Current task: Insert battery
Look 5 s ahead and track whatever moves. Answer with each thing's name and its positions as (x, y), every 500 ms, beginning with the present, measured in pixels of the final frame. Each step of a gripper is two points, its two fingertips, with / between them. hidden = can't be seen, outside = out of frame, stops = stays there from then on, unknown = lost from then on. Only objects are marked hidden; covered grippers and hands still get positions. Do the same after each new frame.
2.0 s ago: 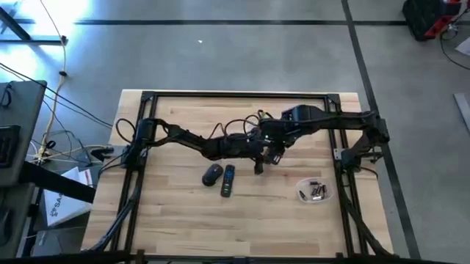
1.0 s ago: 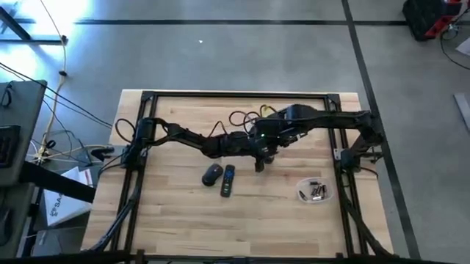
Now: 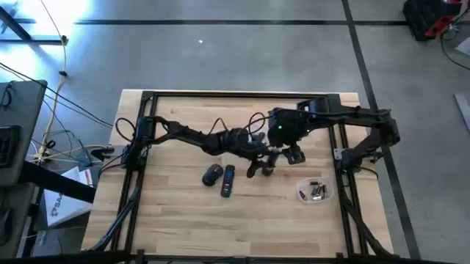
black handheld device: (268, 163) (265, 172) (264, 180) (265, 186) (264, 189) stops
left gripper: (268, 163)/(272, 158) (263, 172)/(272, 169) (261, 179)/(271, 177) (261, 184)/(272, 183) (260, 186)/(272, 186) stops
right gripper: (272, 150)/(270, 148) (270, 163)/(268, 161) (266, 177)/(264, 175) (267, 183)/(265, 181) (267, 187)/(265, 185) stops

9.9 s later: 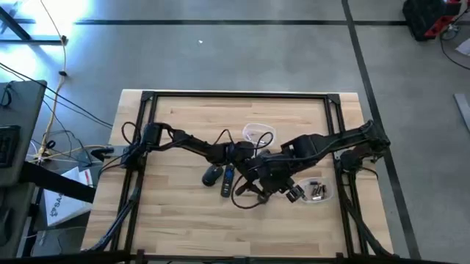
black handheld device: (264, 190) (267, 187) (270, 180) (271, 172) (271, 167) (272, 164) (274, 163) (275, 161) (276, 158) stops
left gripper: (260, 188)/(272, 187) (263, 186)/(274, 184) (267, 179)/(277, 176) (268, 172)/(278, 168) (268, 167)/(277, 163) (270, 164)/(278, 160) (272, 163)/(280, 158) (274, 161)/(282, 157) (275, 159)/(283, 154) stops
right gripper: (263, 186)/(261, 183) (260, 180)/(259, 177) (252, 170)/(252, 167) (253, 170)/(253, 167) (268, 165)/(268, 163) (279, 159)/(279, 157) (284, 154)/(283, 152) (288, 149)/(288, 147) (285, 148)/(284, 146) (278, 150)/(276, 148) (278, 151)/(276, 149)

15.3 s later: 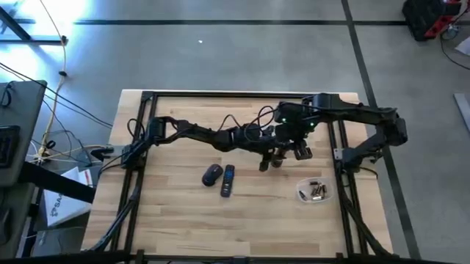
left gripper: (278, 154)/(285, 150) (279, 154)/(285, 148) (280, 152)/(284, 145) (281, 149)/(283, 141) (281, 148)/(283, 141) (281, 148)/(283, 140) (281, 148)/(283, 141) (280, 149)/(283, 142) (279, 151)/(283, 144) (278, 154)/(283, 149) (276, 158)/(283, 155)
right gripper: (282, 147)/(280, 145) (282, 145)/(280, 144) (281, 143)/(279, 141) (279, 139)/(278, 136) (280, 139)/(278, 136) (280, 138)/(279, 135) (280, 139)/(279, 136) (280, 142)/(278, 140) (280, 145)/(278, 143) (279, 148)/(277, 146) (279, 151)/(276, 149)

